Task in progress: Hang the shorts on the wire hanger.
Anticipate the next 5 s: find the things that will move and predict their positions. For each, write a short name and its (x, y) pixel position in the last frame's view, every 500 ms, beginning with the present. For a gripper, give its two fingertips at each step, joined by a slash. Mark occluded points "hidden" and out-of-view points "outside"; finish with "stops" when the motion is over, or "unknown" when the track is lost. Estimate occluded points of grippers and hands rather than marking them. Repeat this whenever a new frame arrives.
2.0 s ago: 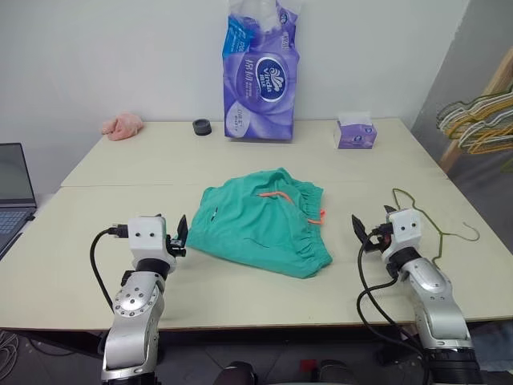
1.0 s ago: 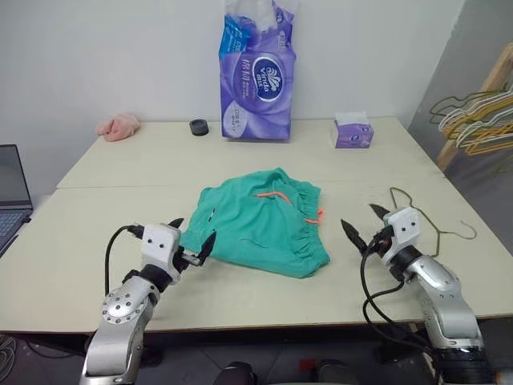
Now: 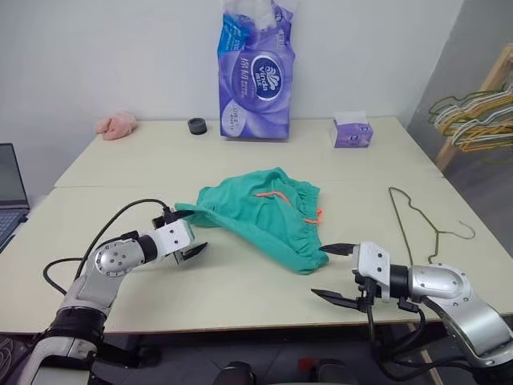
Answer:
teal shorts with orange drawstring: (257, 220) (255, 220) (256, 220) (253, 221) (249, 222) (247, 232) (255, 196) (226, 28) (233, 200) (241, 245) (247, 250)
olive green wire hanger: (422, 229) (419, 229) (413, 227) (408, 226) (407, 225) (407, 225) (402, 223) (381, 207) (377, 212) (387, 218) (395, 220)
left gripper: (195, 212)/(208, 242) (182, 204)/(197, 235) (205, 210)/(215, 237) (207, 220)/(211, 233) (203, 224)/(203, 228) (200, 274)/(200, 277) (226, 184)/(226, 187) outside (184, 256)/(184, 259) (195, 313)/(196, 319) (223, 268)/(227, 293)
right gripper: (318, 249)/(311, 290) (320, 255)/(313, 296) (318, 256)/(311, 298) (308, 254)/(303, 283) (291, 251)/(290, 258) (305, 261)/(305, 264) (316, 158)/(316, 161) (275, 16)/(275, 19) (288, 215)/(289, 218) (321, 259)/(320, 265) (344, 223)/(335, 242)

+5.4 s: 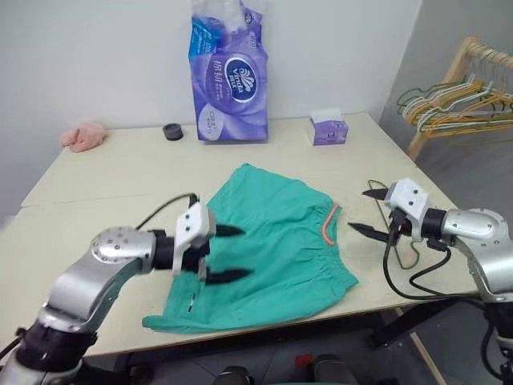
teal shorts with orange drawstring: (252, 253) (250, 256) (248, 259) (248, 259) (246, 260) stops
olive green wire hanger: (402, 222) (397, 223) (391, 224) (378, 221) (335, 213) (293, 204) (273, 198) (277, 203) (285, 212) (291, 223) (294, 230)
left gripper: (245, 232)/(252, 272) (247, 223)/(256, 260) (257, 229)/(261, 267) (257, 228)/(260, 265) (247, 225)/(251, 259) (238, 222)/(242, 253) (235, 227)/(240, 246) (239, 234)/(241, 241) (243, 241)/(243, 244) (245, 248)/(245, 250) (247, 249)/(247, 253)
right gripper: (362, 193)/(347, 223) (390, 202)/(373, 218) (396, 216)/(387, 226) (380, 221)/(379, 224) (344, 205)/(343, 208) (308, 189)/(308, 192) (291, 180)/(291, 183) (298, 188)/(298, 201) (327, 195)/(324, 225) (337, 215)/(335, 250) (333, 244)/(333, 255)

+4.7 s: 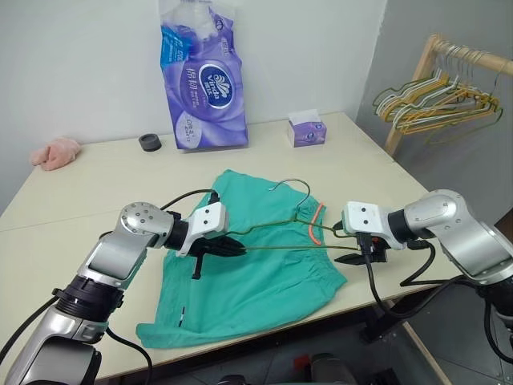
olive green wire hanger: (293, 229) (296, 230) (316, 228) (370, 239) (376, 242) (367, 236) (349, 235) (329, 224) (305, 217) (281, 211) (265, 215)
left gripper: (246, 249)/(246, 253) (247, 242)/(249, 248) (239, 215)/(246, 232) (212, 224)/(220, 237) (230, 228)/(235, 241) (225, 225)/(231, 238) (220, 218)/(227, 231) (221, 206)/(228, 223) (226, 197)/(232, 222) (231, 188)/(236, 221) (241, 188)/(248, 222)
right gripper: (333, 227)/(333, 260) (334, 251)/(334, 255) (350, 263)/(349, 266) (388, 291)/(388, 295) (390, 293)/(390, 296) (387, 285)/(387, 288) (375, 282)/(374, 285) (354, 265)/(354, 268) (336, 249)/(336, 252) (319, 233)/(318, 236) (308, 229)/(308, 232)

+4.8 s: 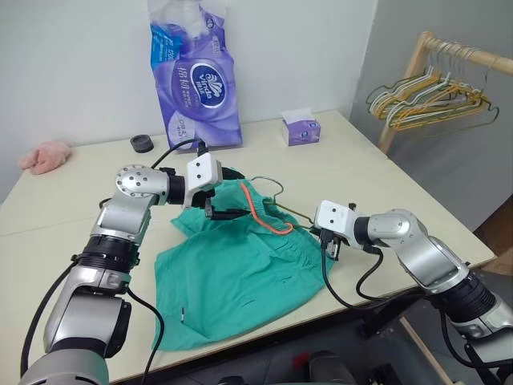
teal shorts with orange drawstring: (239, 261) (236, 265) (233, 267) (236, 269) (238, 267) (238, 267) (242, 268) (244, 274) (251, 276) (261, 277) (269, 278)
olive green wire hanger: (269, 213) (259, 218) (251, 221) (258, 226) (260, 215) (260, 214) (252, 215) (242, 225) (250, 227) (261, 227) (270, 232)
left gripper: (245, 177)/(251, 212) (236, 205)/(243, 238) (241, 229)/(241, 231) (245, 233)/(245, 235) (247, 223)/(247, 225) (246, 222)/(246, 225) (240, 223)/(240, 226) (230, 232)/(230, 235) (236, 229)/(236, 231) (246, 224)/(246, 227) (252, 230)/(252, 233)
right gripper: (309, 229)/(309, 232) (307, 229)/(306, 233) (301, 230)/(301, 233) (323, 219)/(322, 244) (334, 254)/(316, 276) (318, 262)/(302, 280) (322, 254)/(318, 260) (327, 248)/(326, 251) (317, 241)/(316, 244) (301, 236)/(301, 239) (328, 228)/(326, 264)

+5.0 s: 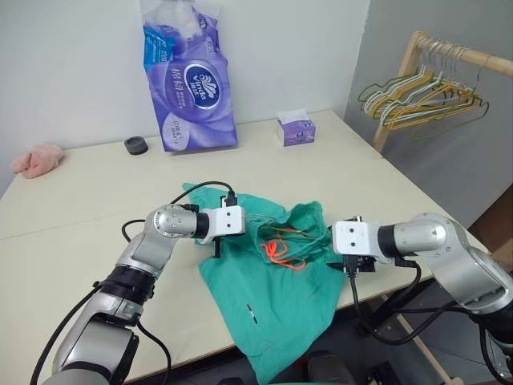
teal shorts with orange drawstring: (269, 278) (271, 278) (272, 278) (274, 277) (278, 276) (280, 277) (288, 277) (294, 277) stops
olive green wire hanger: (270, 232) (273, 234) (275, 234) (278, 231) (285, 229) (287, 230) (290, 229) (294, 228) (296, 231) stops
left gripper: (252, 230)/(252, 233) (254, 233)/(254, 236) (254, 234)/(254, 236) (253, 223)/(257, 238) (239, 212)/(246, 235) (241, 218)/(246, 237) (245, 231)/(245, 234) (250, 227)/(252, 232) (237, 214)/(248, 233) (236, 221)/(242, 242) (241, 219)/(248, 237)
right gripper: (328, 228)/(326, 264) (329, 235)/(325, 263) (316, 237)/(315, 248) (315, 239)/(315, 242) (323, 242)/(323, 245) (327, 242)/(327, 245) (334, 240)/(334, 243) (344, 247)/(344, 250) (343, 257)/(343, 261) (345, 260)/(345, 263) (346, 261)/(346, 264)

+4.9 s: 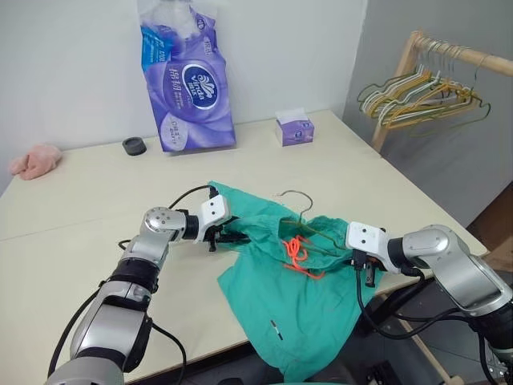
teal shorts with orange drawstring: (295, 278) (299, 280) (303, 282) (304, 281) (305, 278) (314, 278) (353, 262) (413, 237) (473, 212) (503, 208) (504, 205)
olive green wire hanger: (296, 233) (305, 237) (314, 241) (313, 236) (309, 225) (336, 219) hidden hidden hidden hidden hidden
left gripper: (242, 218)/(249, 237) (237, 221)/(242, 233) (233, 225)/(234, 229) (234, 229)/(234, 232) (236, 233)/(239, 238) (263, 217)/(268, 231) (308, 193)/(316, 212) (364, 163)/(377, 184) (421, 133)/(438, 156) (437, 120)/(454, 143) (442, 119)/(458, 143)
right gripper: (345, 260)/(345, 263) (352, 265)/(352, 268) (359, 269)/(359, 273) (356, 265)/(356, 268) (349, 257)/(349, 260) (364, 263)/(363, 266) outside outside outside outside outside

